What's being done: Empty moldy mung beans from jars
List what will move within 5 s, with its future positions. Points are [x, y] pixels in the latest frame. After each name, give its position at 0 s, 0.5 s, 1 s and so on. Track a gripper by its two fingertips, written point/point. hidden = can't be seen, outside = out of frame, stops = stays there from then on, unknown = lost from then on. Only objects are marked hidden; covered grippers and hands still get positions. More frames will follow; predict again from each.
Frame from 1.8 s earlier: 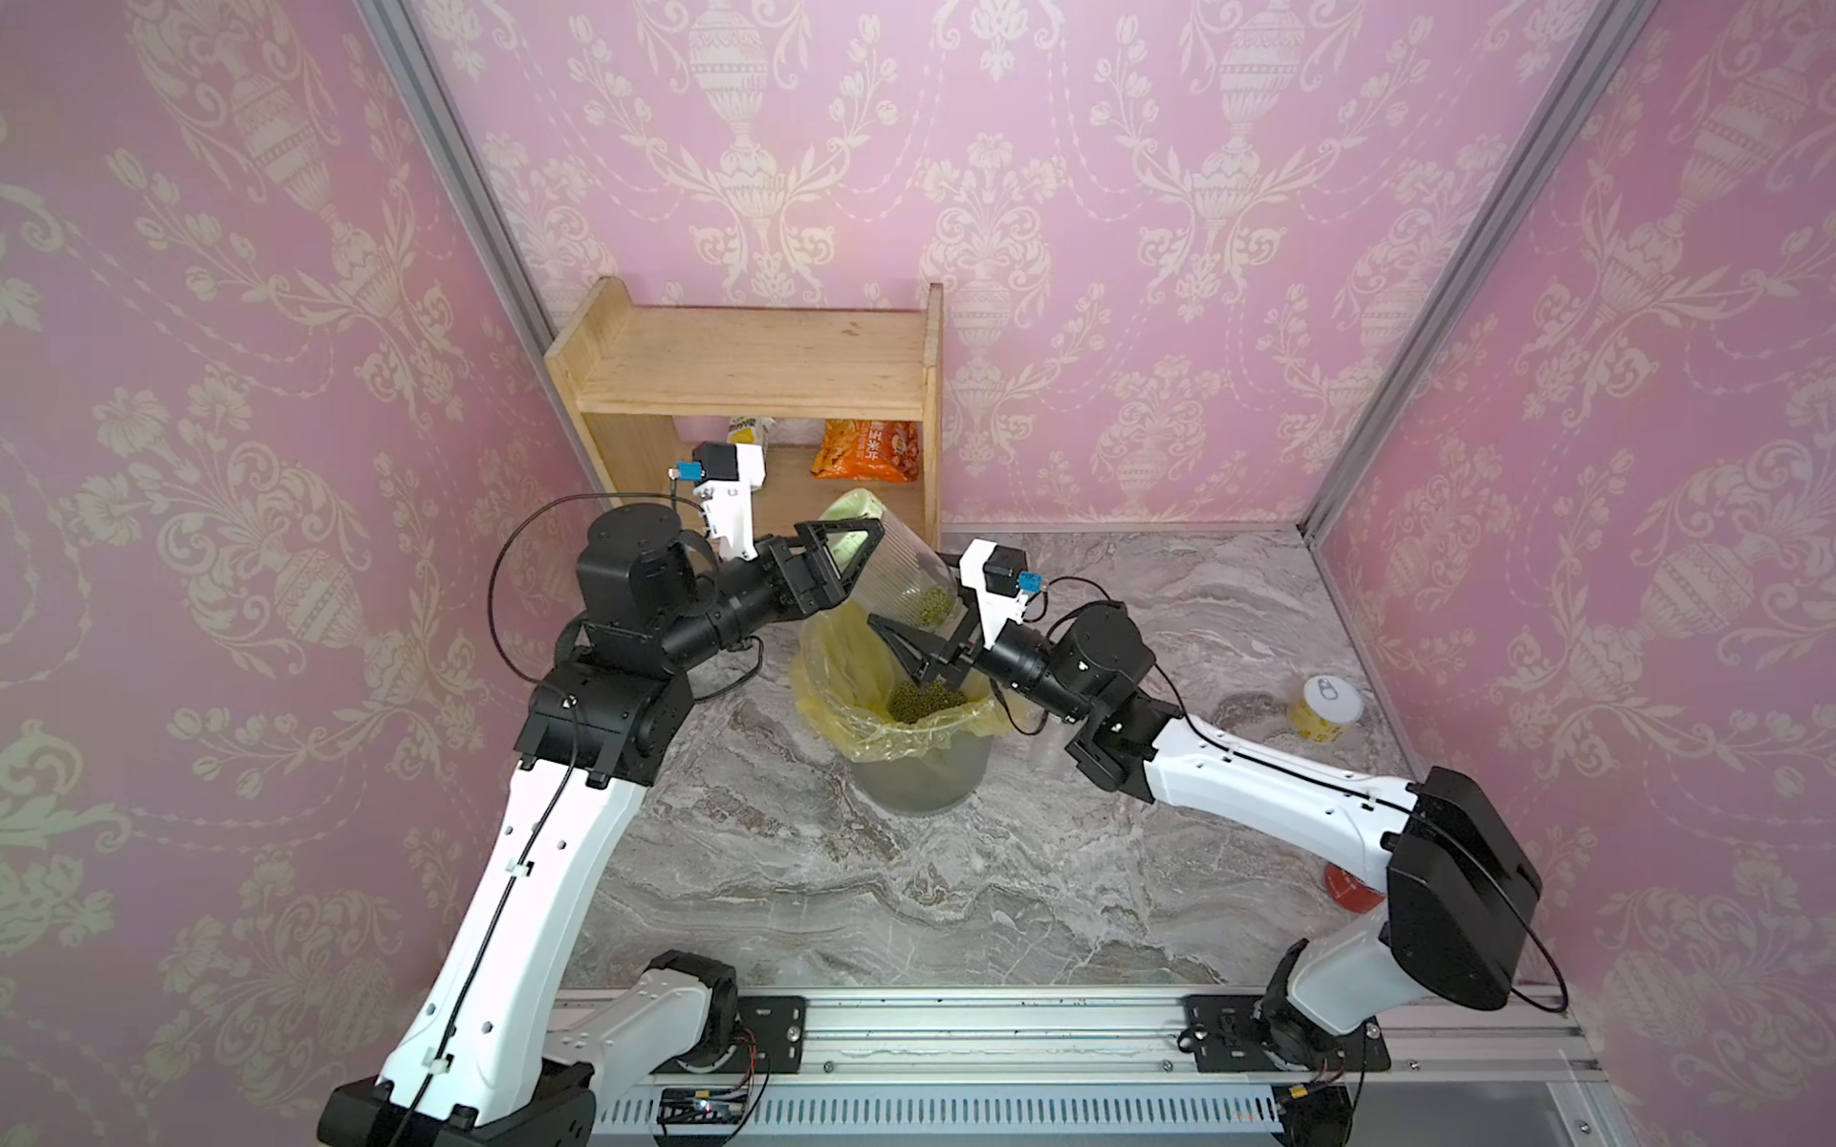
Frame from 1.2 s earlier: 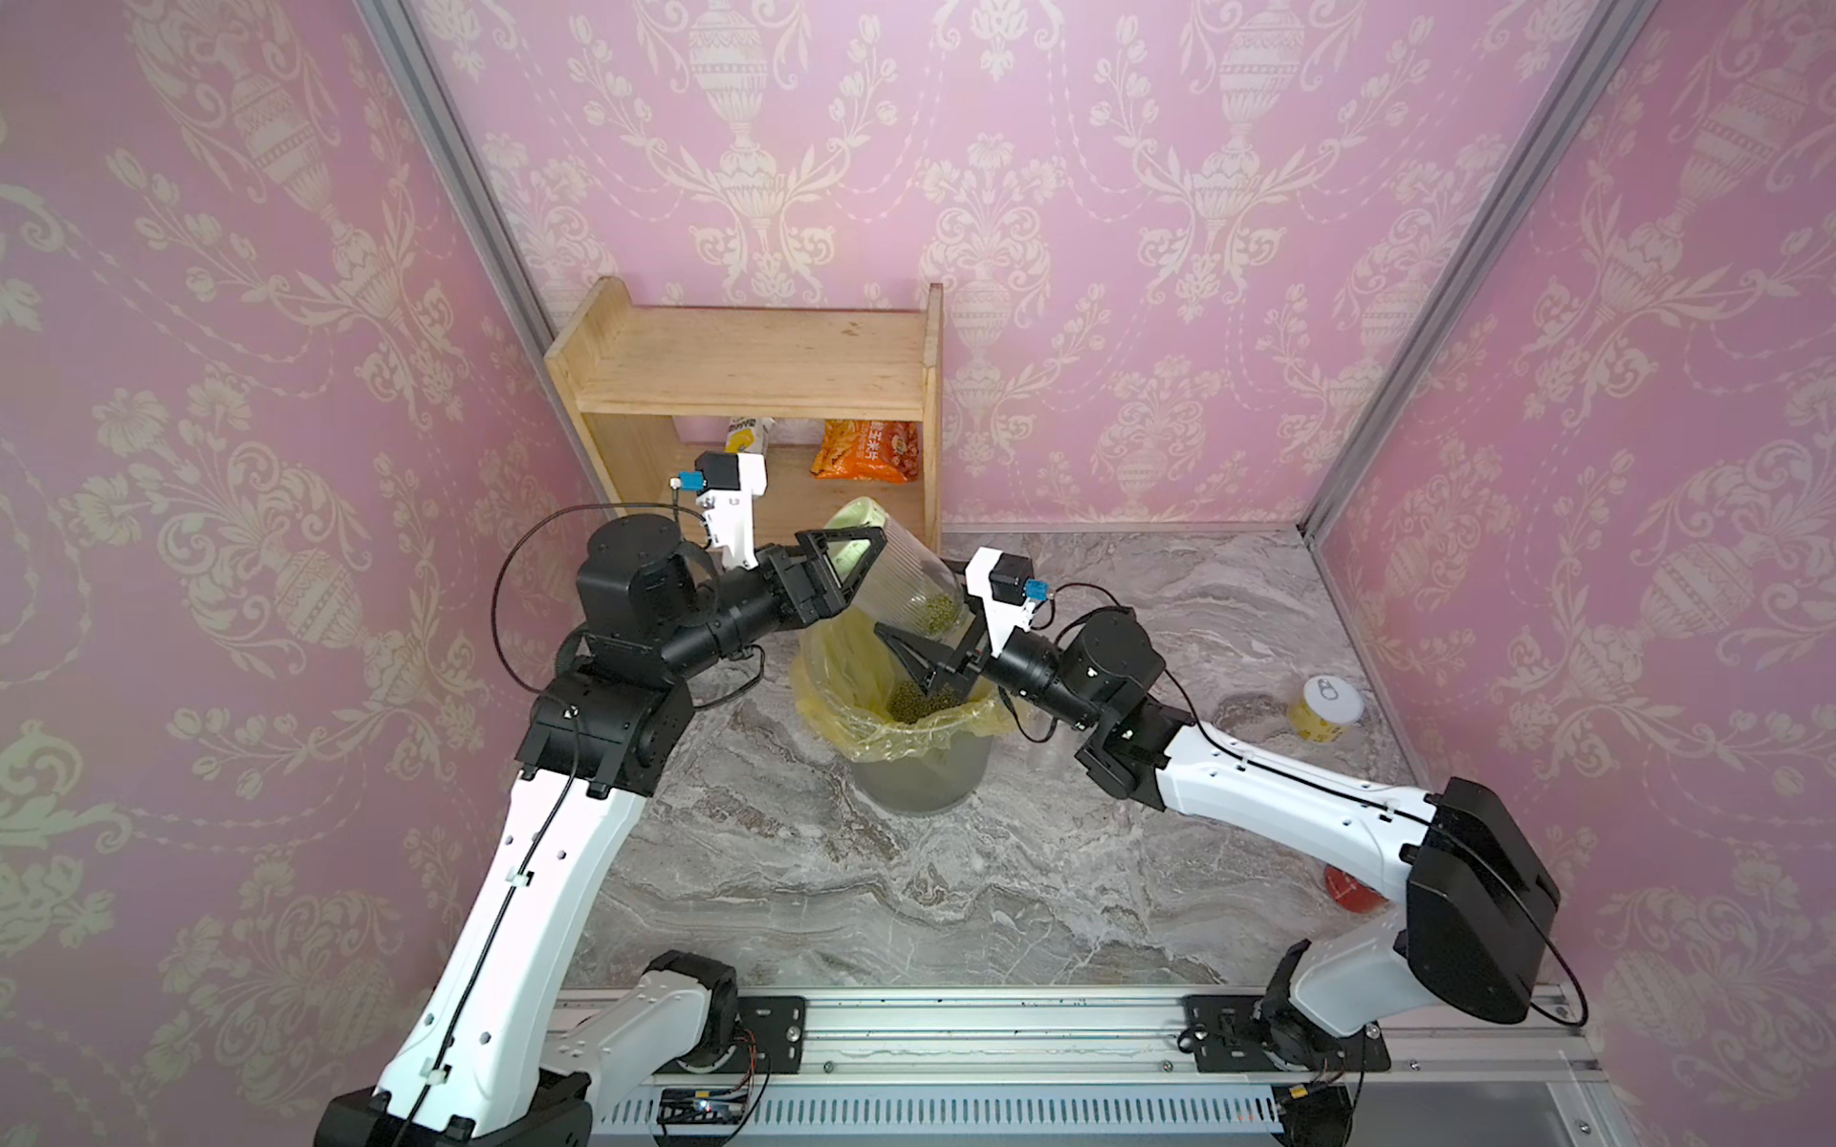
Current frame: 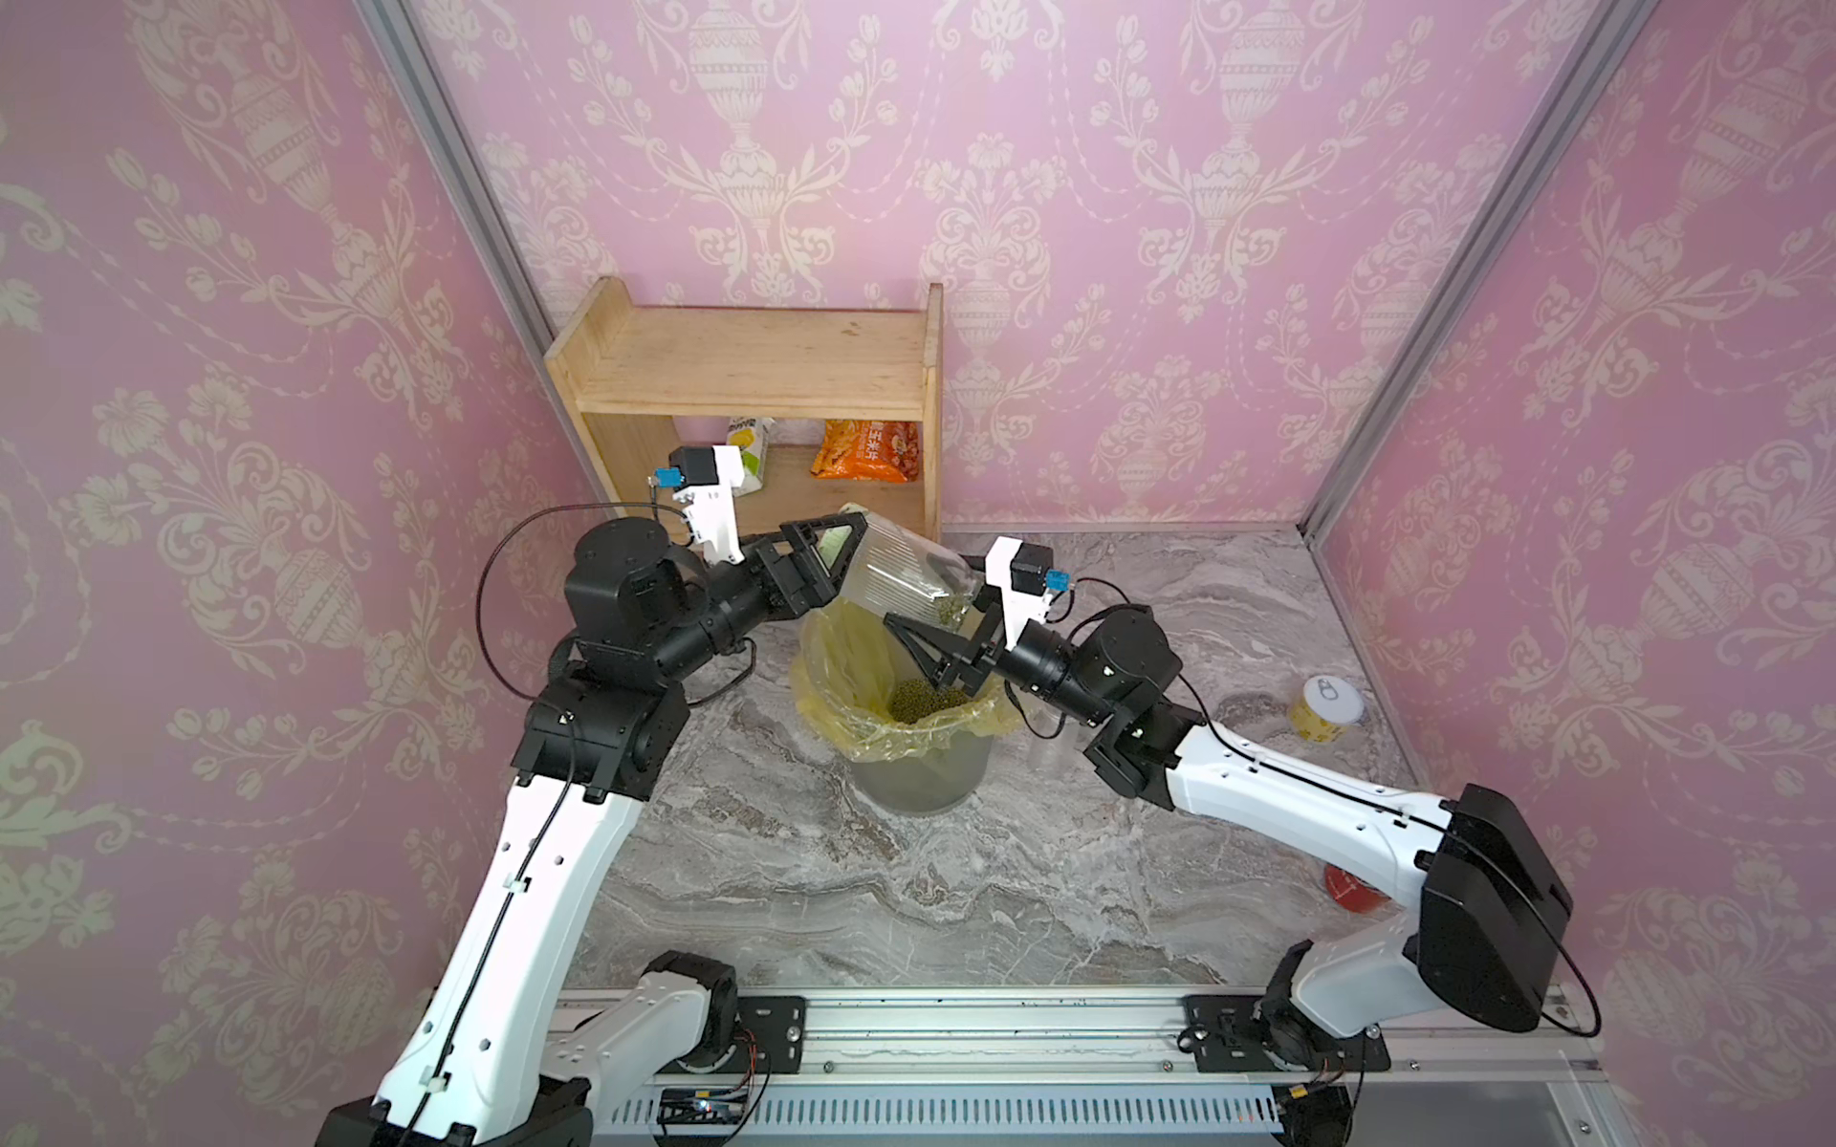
clear jar with light green lid: [907, 576] [916, 569] [932, 565] [949, 561] [966, 557] [960, 549] [948, 540] [935, 530] [925, 515] [915, 500] [904, 488]
robot's left gripper: [814, 533]/[862, 521] [806, 531]/[858, 519] [799, 524]/[851, 513] [806, 517]/[855, 512] [820, 510]/[852, 507] [827, 507]/[847, 491] [837, 495]/[856, 475] [850, 493]/[862, 469] [854, 492]/[864, 465] [857, 489]/[862, 459] [861, 477]/[863, 443]
robot's right gripper: [888, 614]/[927, 557] [891, 610]/[931, 554] [931, 612]/[969, 553] [946, 604]/[984, 547] [958, 596]/[995, 544] [943, 590]/[979, 542] [933, 579]/[969, 532] [919, 564]/[956, 519] [912, 555]/[950, 511] [903, 539]/[942, 494] [888, 525]/[927, 482]

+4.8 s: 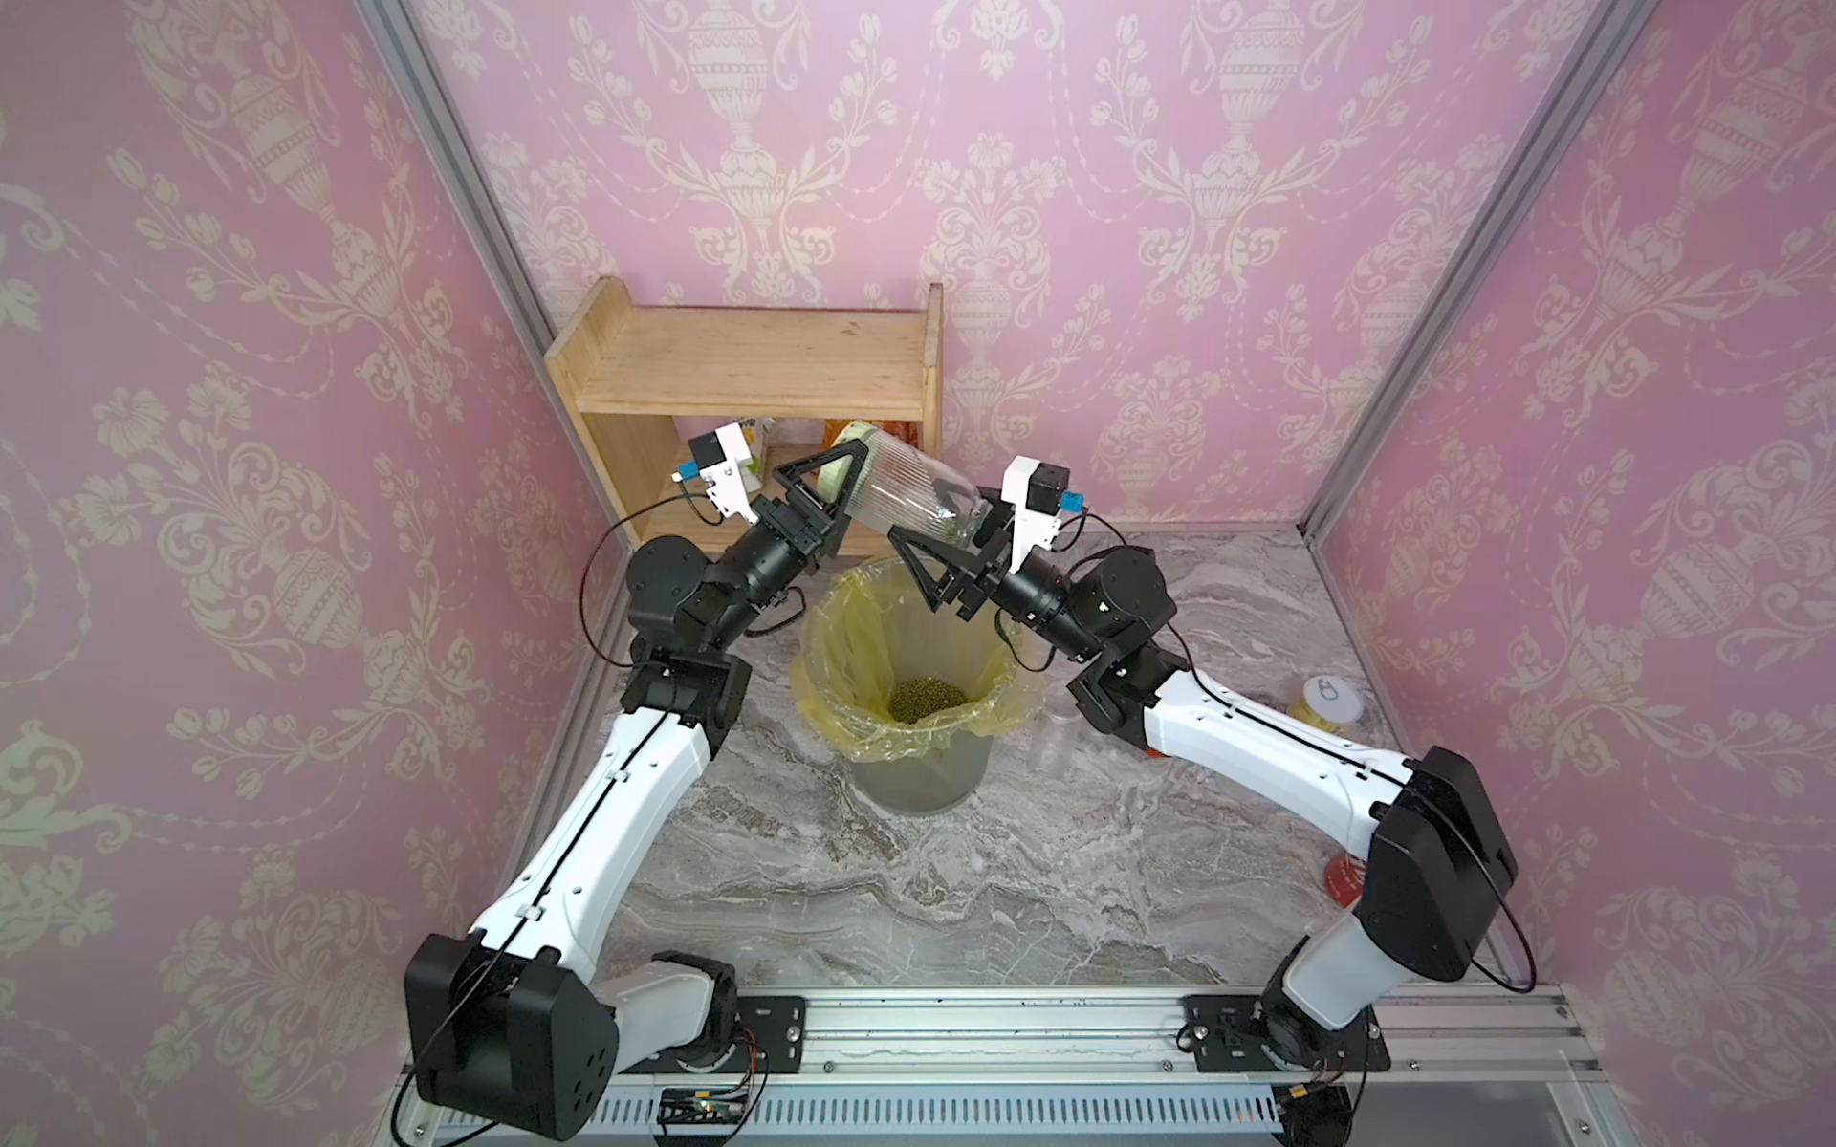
clear jar with light green lid: [909, 490] [895, 485] [882, 479] [872, 473] [868, 469] [866, 467] [869, 473] [863, 470] [881, 484] [898, 497] [912, 507]
robot's right gripper: [894, 528]/[933, 484] [878, 520]/[916, 475] [867, 517]/[904, 472] [856, 520]/[891, 473] [851, 516]/[884, 467] [850, 516]/[885, 466] [849, 507]/[889, 454] [843, 500]/[879, 454] [852, 507]/[888, 463] [878, 521]/[912, 478] [896, 531]/[929, 488]

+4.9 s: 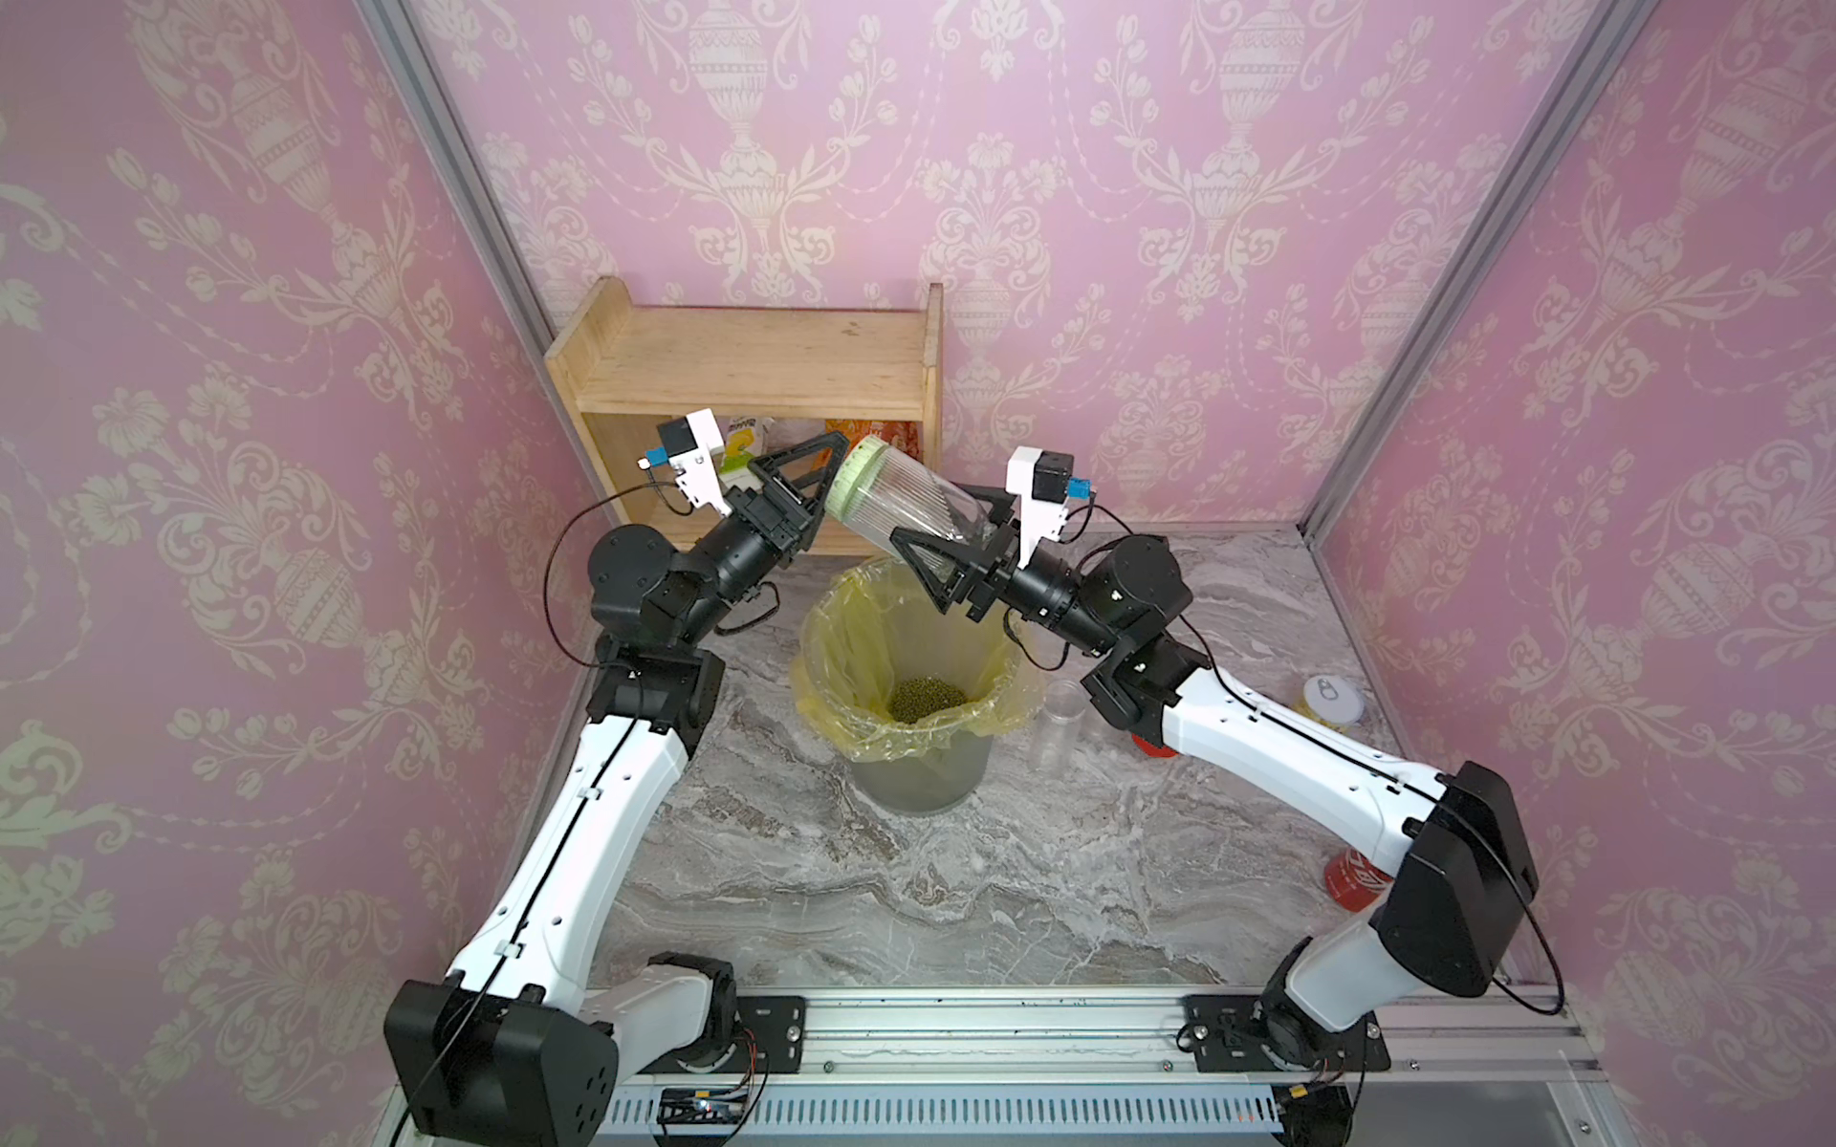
clear jar with light green lid: [912, 508] [912, 503] [901, 504] [894, 505] [889, 508] [880, 529] [857, 602] [885, 588] [915, 555] [950, 493] [935, 482]
robot's left gripper: [834, 470]/[842, 439] [839, 477]/[845, 445] [843, 476]/[847, 446] [828, 487]/[837, 448] [830, 489]/[843, 443] [832, 498]/[851, 448] [827, 497]/[855, 456] [824, 487]/[852, 446] [810, 480]/[831, 442] [826, 430]/[824, 404] [861, 442]/[856, 412]
robot's right gripper: [896, 530]/[930, 487] [897, 526]/[929, 483] [881, 526]/[912, 485] [858, 540]/[901, 489] [854, 546]/[903, 485] [860, 557]/[907, 488] [835, 656]/[856, 573] [859, 638]/[885, 558] [906, 589]/[946, 519] [925, 528]/[972, 475] [911, 511]/[958, 462]

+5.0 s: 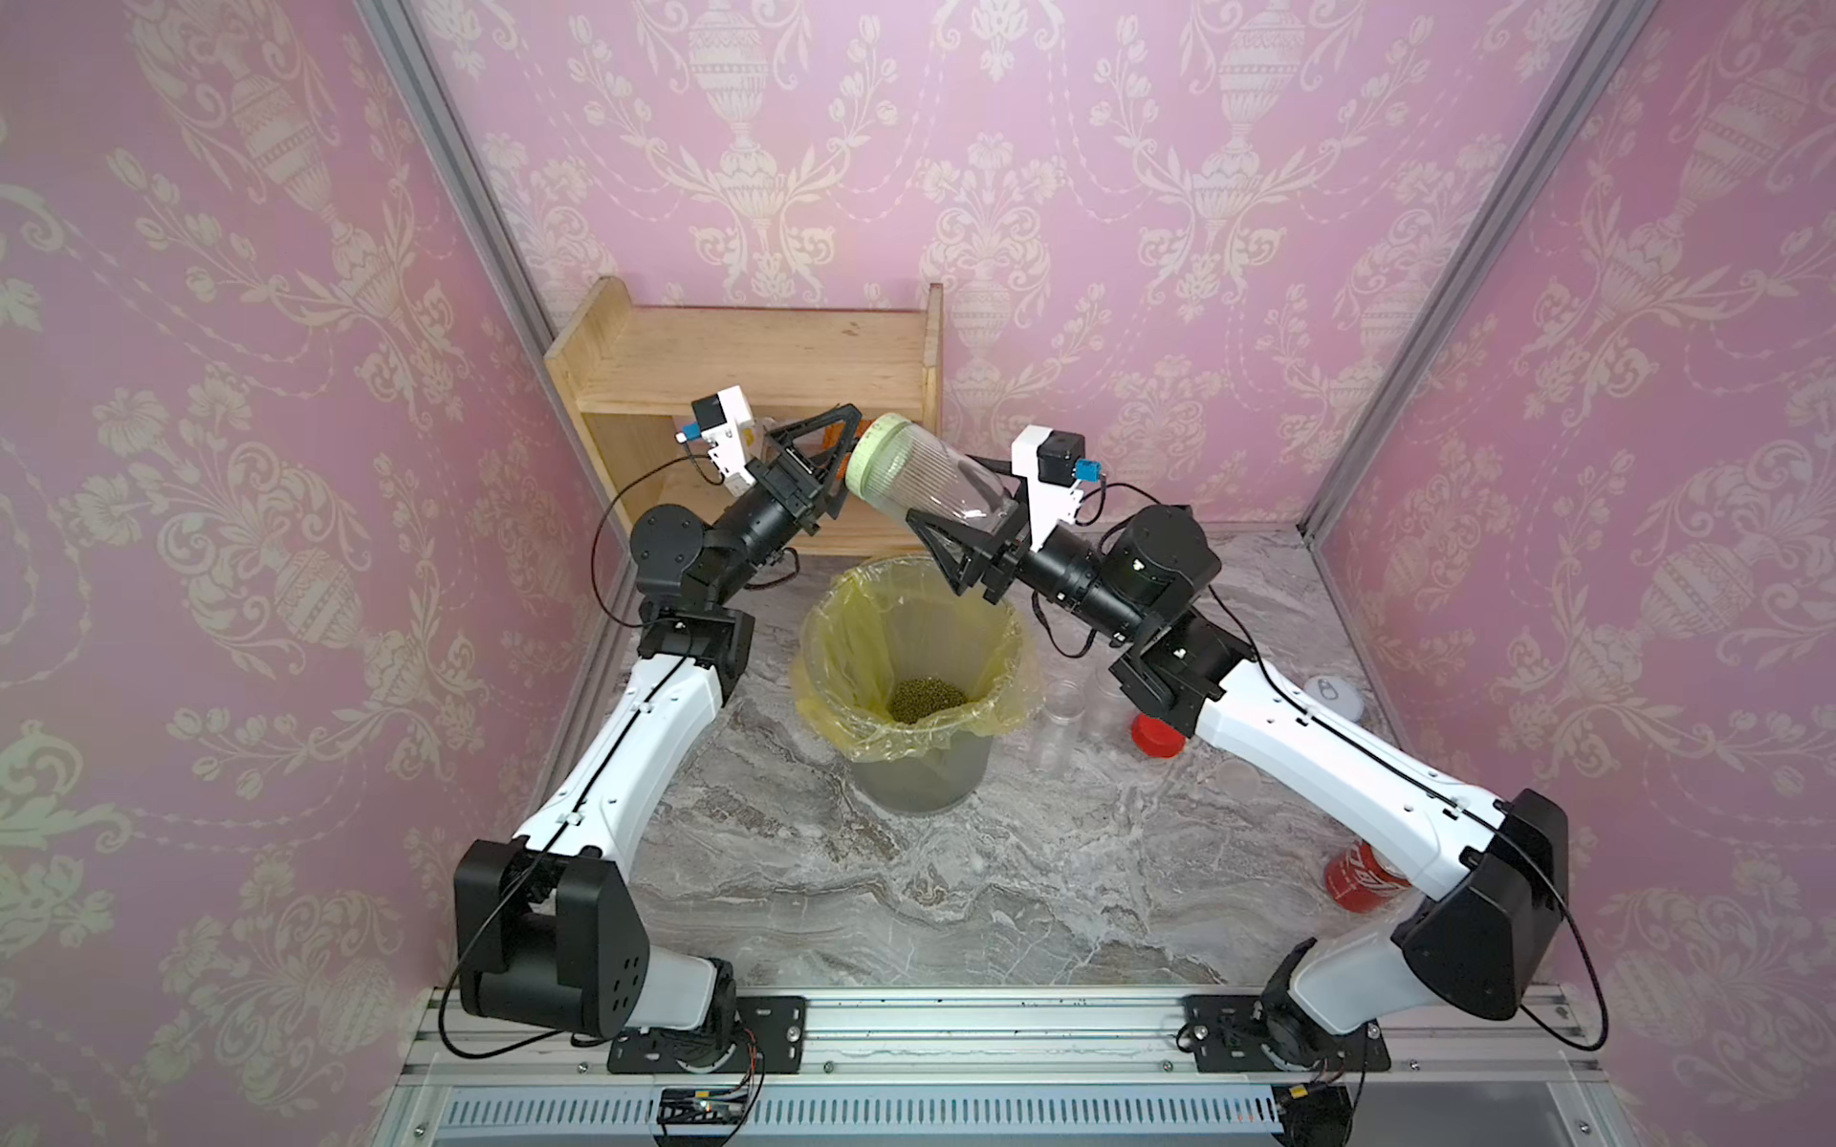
robot's left gripper: [861, 442]/[856, 412] [879, 431]/[860, 397] [882, 427]/[862, 393] [866, 441]/[861, 402] [865, 449]/[874, 400] [868, 462]/[881, 409] stops
robot's right gripper: [911, 511]/[958, 462] [910, 496]/[956, 447] [906, 498]/[952, 449] [885, 514]/[933, 457] [888, 519]/[936, 457] [889, 529]/[937, 461] stops

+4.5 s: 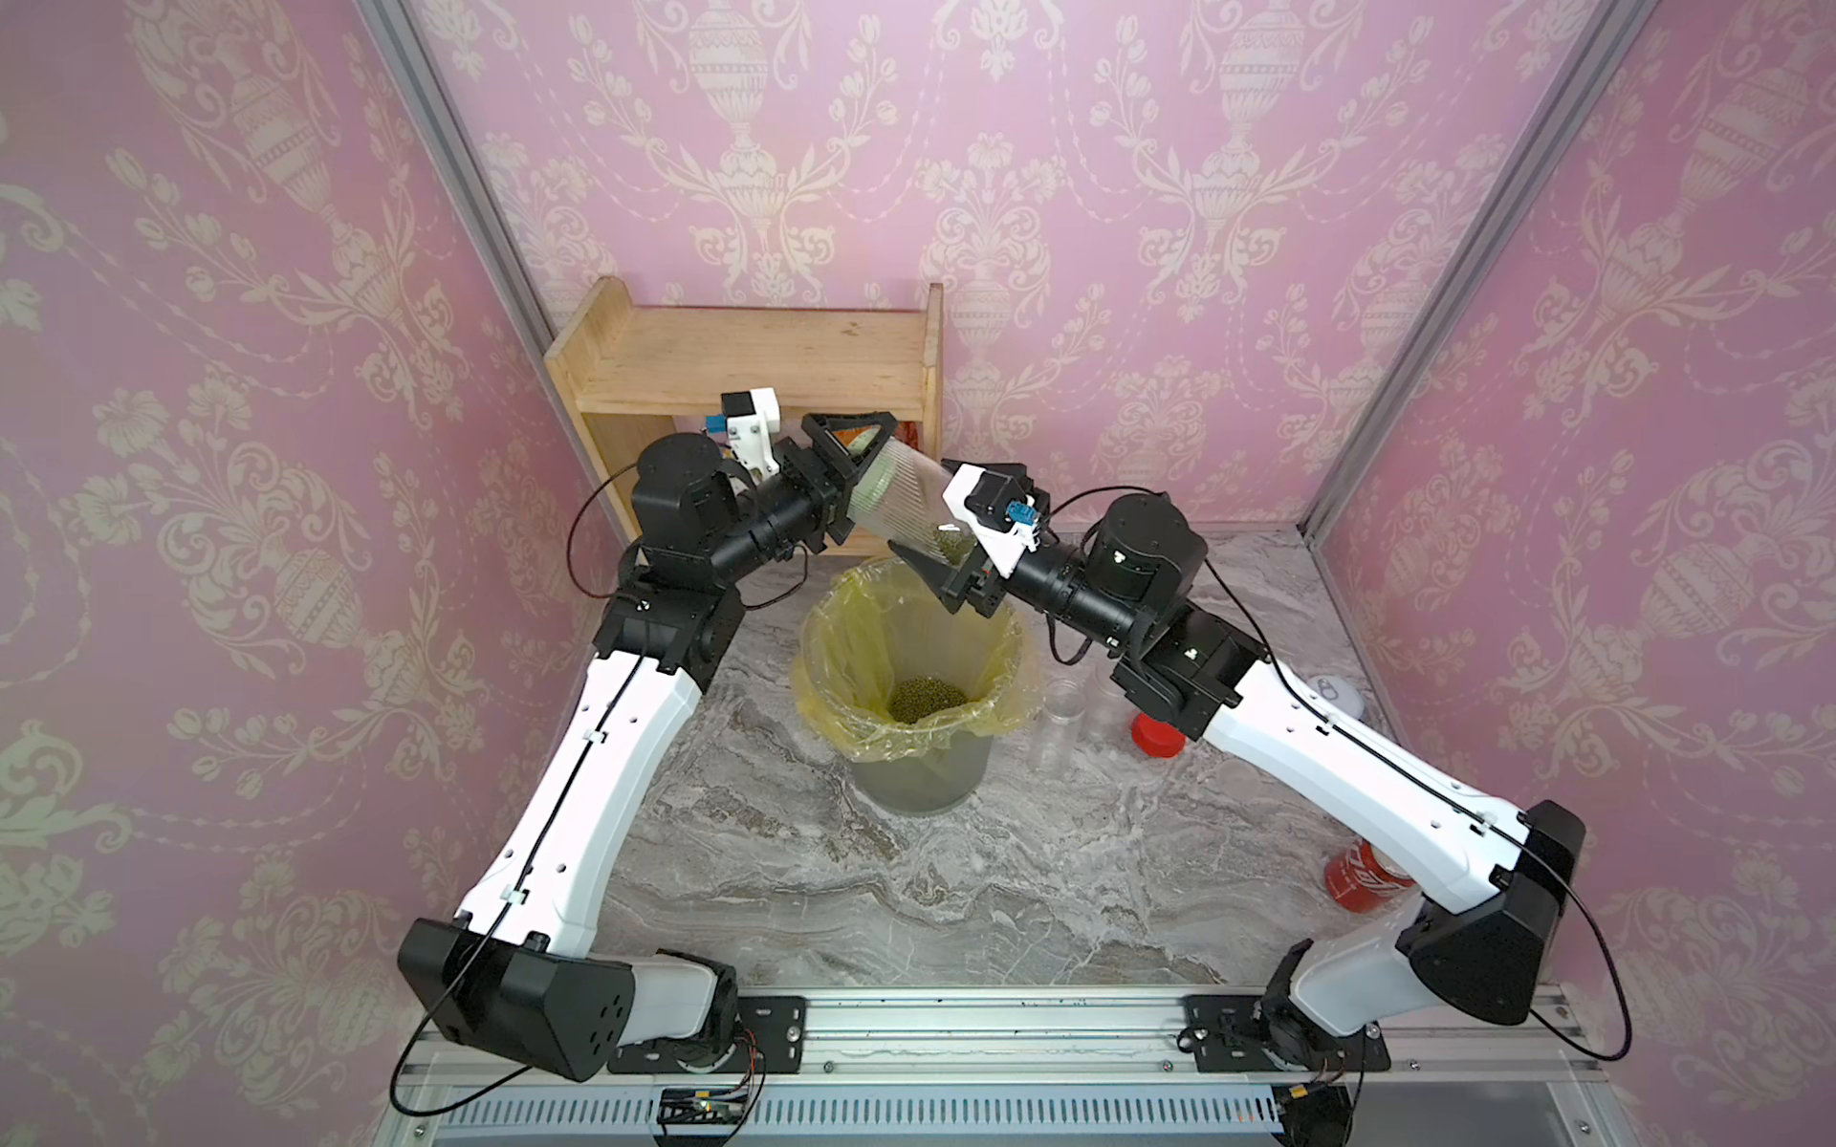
robot's left gripper: [877, 472]/[891, 421] [875, 467]/[891, 411] [875, 454]/[888, 402] [871, 452]/[880, 403] stops

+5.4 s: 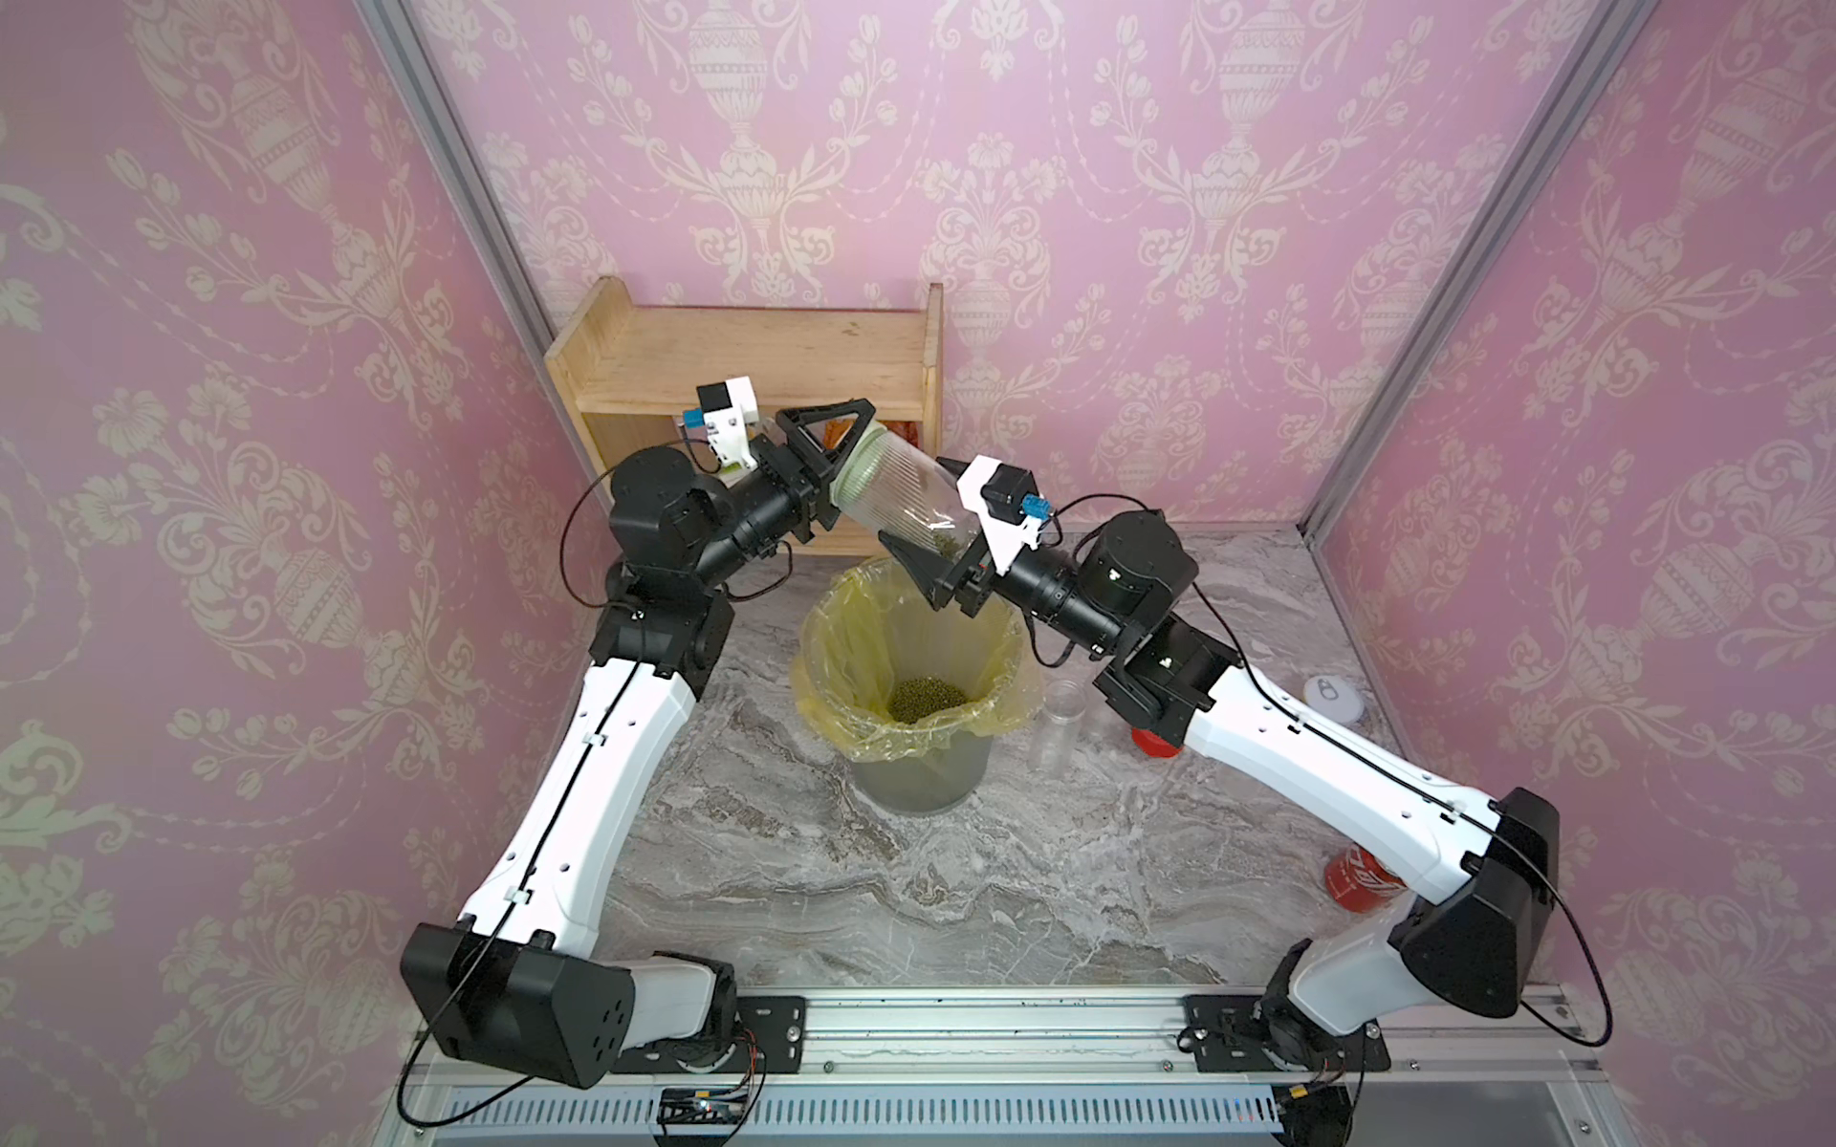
clear jar with light green lid: [907, 493] [903, 498] [904, 503] [922, 482] [940, 461] [944, 456] [940, 460] [933, 462] [928, 462] [921, 466] [909, 473]
robot's left gripper: [861, 452]/[867, 407] [848, 456]/[868, 408] [838, 455]/[865, 409] [821, 442]/[848, 398] [825, 413]/[834, 407] [835, 408]/[826, 424] [845, 413]/[837, 432] [862, 419]/[854, 435] [862, 420]/[856, 433] [859, 422]/[857, 426] [843, 438]/[854, 420]
robot's right gripper: [884, 531]/[936, 465] [881, 536]/[929, 463] [883, 548]/[928, 474] [900, 541]/[950, 468] [921, 500]/[980, 438] [925, 476]/[980, 419] [926, 474]/[969, 427] [921, 487]/[958, 439] [909, 494]/[943, 448] [900, 499]/[939, 451] [885, 512]/[935, 452]

